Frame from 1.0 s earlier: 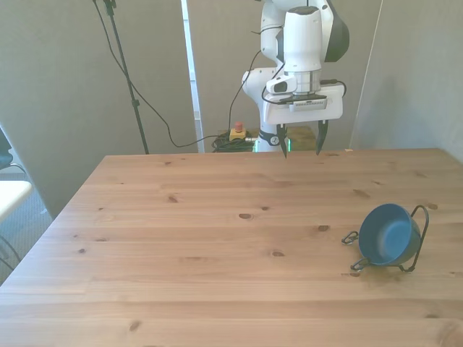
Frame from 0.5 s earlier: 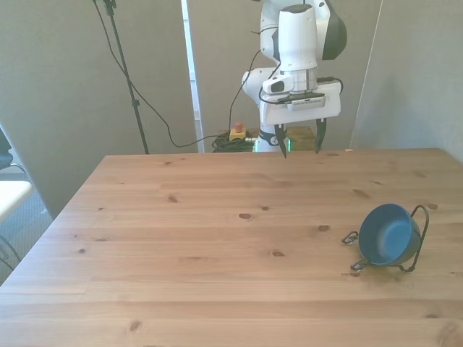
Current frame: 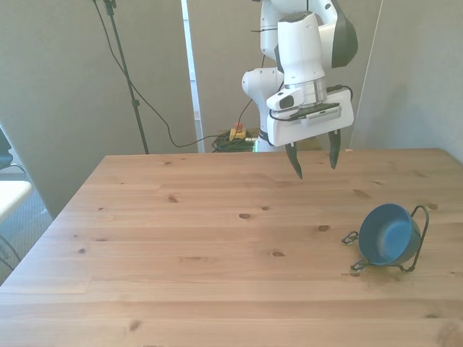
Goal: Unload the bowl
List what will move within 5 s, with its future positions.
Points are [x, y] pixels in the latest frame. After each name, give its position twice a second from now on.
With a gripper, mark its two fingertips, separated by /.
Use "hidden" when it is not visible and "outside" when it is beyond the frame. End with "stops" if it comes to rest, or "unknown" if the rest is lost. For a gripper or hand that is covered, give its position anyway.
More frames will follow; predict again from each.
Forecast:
blue bowl: [389, 235] [389, 235] [389, 235] [389, 235] [389, 235] [389, 235] [389, 235] [389, 235] [389, 235] [389, 235] [389, 220]
gripper: [301, 174]/[331, 165] [324, 189]/[355, 175] [348, 204]/[378, 186] [361, 213]/[388, 192] [362, 214]/[388, 193] [374, 215]/[396, 192] [374, 228]/[398, 205] [384, 228]/[405, 203] [387, 226]/[405, 204] [392, 218]/[401, 207] [395, 208]/[395, 208]

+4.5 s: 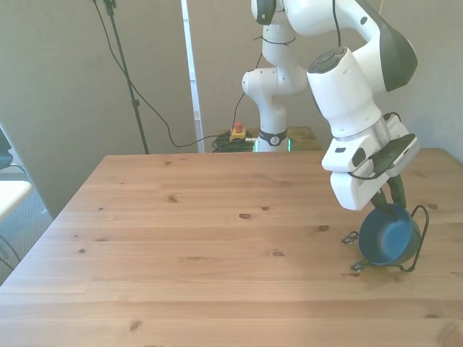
blue bowl: [389, 235] [389, 220] [390, 206] [390, 192] [338, 178] [293, 176] [276, 177] [272, 186] [270, 193] stops
gripper: [392, 218]/[401, 207] [395, 208]/[395, 208] [397, 199]/[397, 199] [391, 168]/[391, 168] [342, 161]/[342, 161] [308, 162]/[308, 162] [290, 168]/[290, 168] [286, 181]/[286, 181] [288, 182]/[288, 182] [289, 183]/[296, 179] [307, 173]/[322, 165]

